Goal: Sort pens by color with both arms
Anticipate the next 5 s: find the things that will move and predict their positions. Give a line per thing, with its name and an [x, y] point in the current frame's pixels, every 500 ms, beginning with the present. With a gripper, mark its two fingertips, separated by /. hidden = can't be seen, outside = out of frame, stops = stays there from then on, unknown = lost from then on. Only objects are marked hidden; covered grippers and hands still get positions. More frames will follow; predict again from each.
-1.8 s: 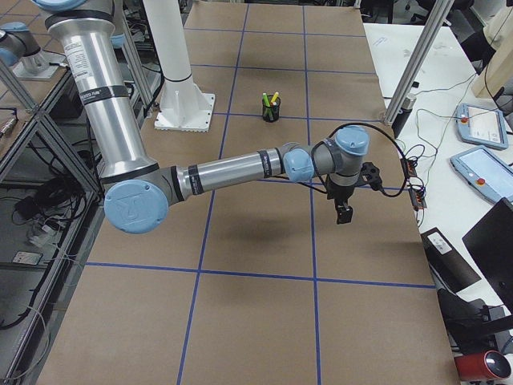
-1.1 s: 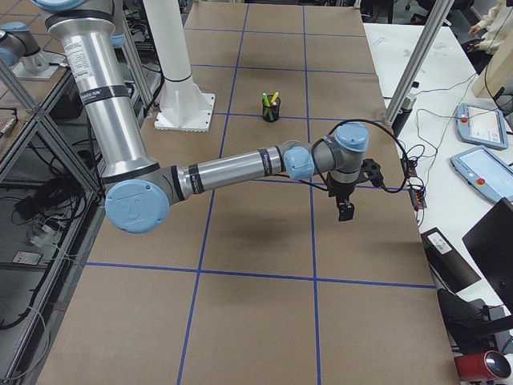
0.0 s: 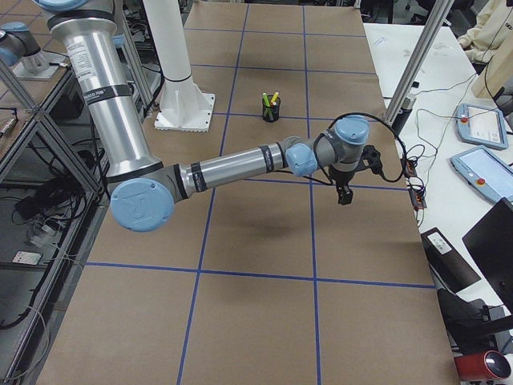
robot's right gripper: [332, 181]/[340, 204] [325, 133]/[329, 154] [312, 111]/[315, 131] [301, 102]/[304, 121] [293, 99]/[297, 118] [284, 92]/[287, 110] [283, 88]/[284, 106] [284, 95]/[284, 112] [278, 98]/[278, 112] stops

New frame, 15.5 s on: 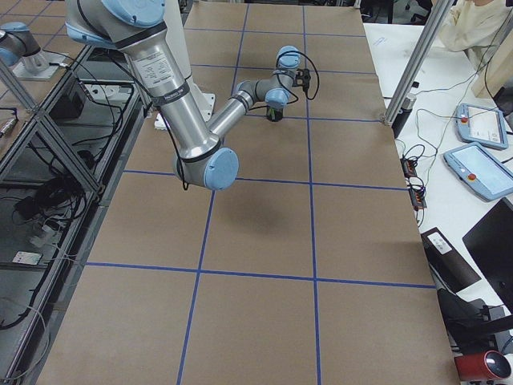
blue marker pen: hidden hidden hidden hidden [328, 110] [323, 115] [318, 120] [313, 126] stops
robot's left gripper: outside outside outside outside/[301, 2] [289, 25]/[292, 31] [286, 32]/[290, 38] [287, 40]/[292, 47] [287, 42]/[291, 49] [288, 48]/[294, 56] [286, 65]/[293, 74] [282, 81]/[290, 91]
robot's right gripper: [280, 92]/[280, 95] [288, 85]/[288, 89] [309, 91]/[309, 95] [322, 94]/[322, 98] [323, 103]/[323, 106] [316, 110]/[316, 113] [313, 114]/[313, 117] [311, 114]/[311, 118] [312, 106]/[315, 119] [307, 107]/[313, 121] [298, 111]/[305, 127]

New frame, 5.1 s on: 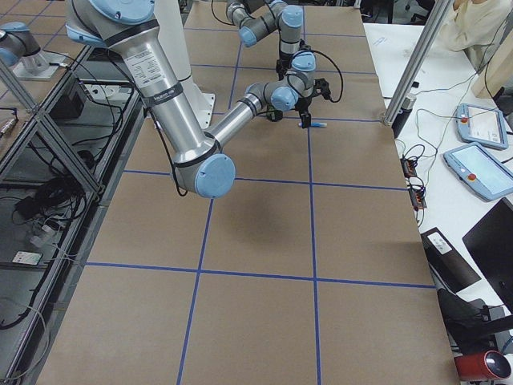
robot's left gripper: [281, 83]/[290, 92] [278, 93]/[286, 101] [275, 94]/[282, 103] [270, 97]/[277, 105] [269, 100]/[273, 106] [269, 100]/[273, 105] [270, 100]/[273, 105] [270, 100]/[274, 104] [271, 101]/[273, 104] [272, 99]/[274, 102] [273, 86]/[275, 88]

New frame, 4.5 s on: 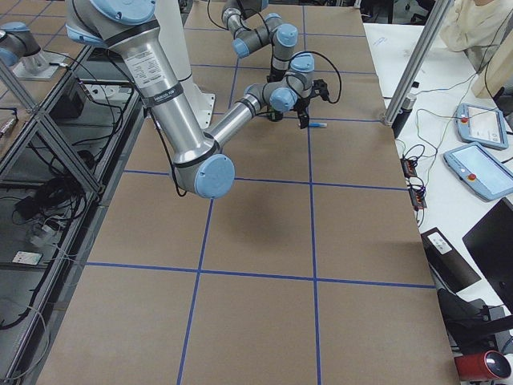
white marker with red cap: hidden hidden [288, 83] [308, 89] [318, 95] [322, 102] [312, 114] stops
robot's left gripper: [272, 99]/[274, 102] [273, 85]/[275, 88] [282, 69]/[284, 71] [304, 79]/[306, 81] [317, 83]/[318, 85] [319, 91]/[320, 93] [317, 88]/[320, 94] [315, 64]/[317, 70] [308, 39]/[309, 45] [309, 29]/[309, 35] [309, 27]/[309, 34]
robot's right gripper: [296, 111]/[302, 127] [296, 111]/[302, 127] [295, 111]/[301, 127] [294, 108]/[301, 124] [294, 107]/[300, 122] [294, 106]/[300, 122] [295, 101]/[301, 118] [294, 90]/[296, 106] [290, 83]/[288, 100] [281, 81]/[277, 95] [278, 79]/[271, 91]

